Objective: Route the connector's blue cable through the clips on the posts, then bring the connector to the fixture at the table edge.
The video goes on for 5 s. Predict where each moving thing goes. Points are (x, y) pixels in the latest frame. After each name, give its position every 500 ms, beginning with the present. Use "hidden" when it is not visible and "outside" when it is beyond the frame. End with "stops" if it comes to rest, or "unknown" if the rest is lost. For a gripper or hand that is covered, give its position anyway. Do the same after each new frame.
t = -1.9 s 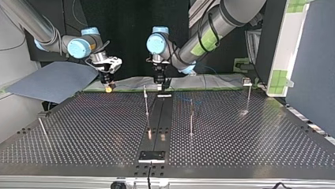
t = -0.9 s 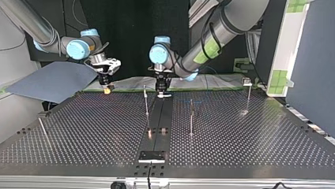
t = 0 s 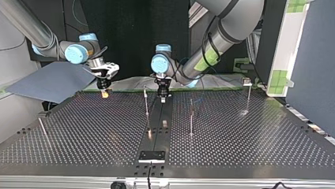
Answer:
small grey connector: (108, 92) (111, 92) (109, 97) (111, 98) stops
robot's left gripper: (163, 102) (167, 106) (166, 107) (166, 106) (166, 107) (164, 106) (161, 104) (162, 97) (157, 92) (151, 84) (148, 82)
robot's right gripper: (108, 93) (110, 94) (108, 98) (111, 99) (111, 103) (112, 103) stops

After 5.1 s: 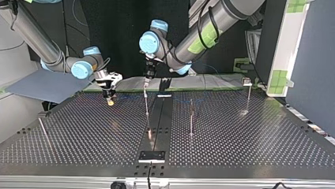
small grey connector: (114, 99) (114, 99) (114, 99) (114, 99) (114, 99) (114, 99) (114, 99) (115, 98) (109, 101) (99, 100) (80, 101)
thin blue cable: (183, 93) (183, 93) (183, 92) (183, 92) (183, 91) (183, 91) (183, 91) (183, 91) (182, 91) (178, 91) (173, 92)
robot's left gripper: (148, 82) (148, 81) (149, 79) (162, 73) (159, 63) (162, 57) (168, 51) (176, 41) (182, 38) stops
robot's right gripper: (113, 101) (113, 101) (113, 101) (113, 100) (113, 100) (113, 100) (113, 100) (114, 100) (108, 103) (98, 101) (78, 103)

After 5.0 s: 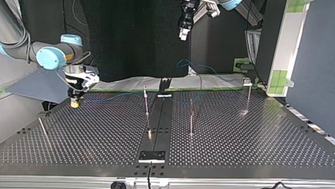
small grey connector: (80, 101) (60, 106) (52, 104) (47, 100) (43, 102) (43, 105) (44, 104) (47, 106) (48, 107) stops
thin blue cable: (173, 92) (167, 92) (165, 92) stops
robot's left gripper: (183, 38) (183, 38) (184, 38) (185, 38) (186, 38) (188, 37) (188, 37) (189, 38) stops
robot's right gripper: (78, 103) (58, 108) (52, 103) (43, 100) (40, 104) (40, 108) (40, 106) (44, 107) (46, 109) stops

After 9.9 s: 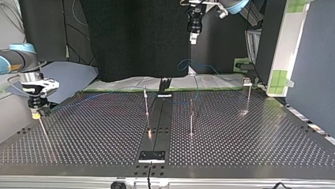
small grey connector: (44, 111) (42, 110) (112, 73) (140, 61) (140, 61) (140, 61) (140, 61) (140, 61) hidden hidden hidden
thin blue cable: (161, 91) (160, 91) (173, 91) (180, 90) stops
robot's left gripper: (193, 42) (193, 42) (193, 42) (193, 42) (193, 42) (197, 43) (196, 46) (196, 47) (195, 48) (198, 48) (198, 48)
robot's right gripper: (41, 113) (38, 113) (37, 113) (36, 107) (46, 104) (61, 101) (83, 98) (99, 94) (110, 91) (121, 86) (133, 80)

